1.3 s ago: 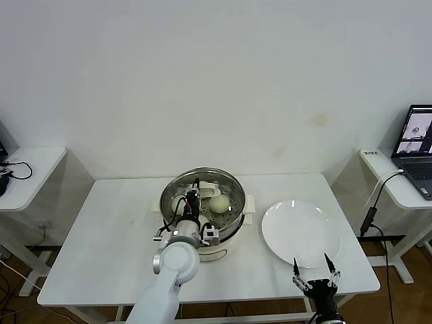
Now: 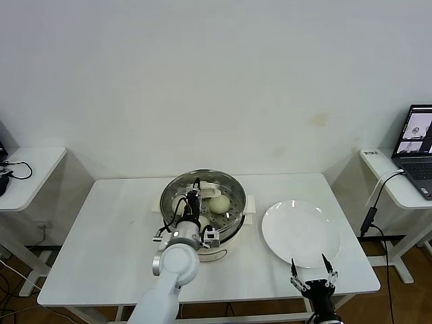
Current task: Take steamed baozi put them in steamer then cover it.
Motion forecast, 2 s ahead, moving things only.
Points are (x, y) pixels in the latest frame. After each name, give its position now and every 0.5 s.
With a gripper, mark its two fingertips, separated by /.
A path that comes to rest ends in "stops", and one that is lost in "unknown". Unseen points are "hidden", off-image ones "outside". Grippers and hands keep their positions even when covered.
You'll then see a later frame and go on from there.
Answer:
robot's left gripper: (199, 178)/(199, 180) (199, 174)/(202, 186) (185, 180)/(194, 199) (132, 217)/(161, 230) (97, 261)/(130, 262)
robot's right gripper: (322, 255)/(293, 259) (321, 255)/(292, 259) (320, 258)/(292, 262) (317, 258)/(289, 265) (314, 264)/(286, 273)

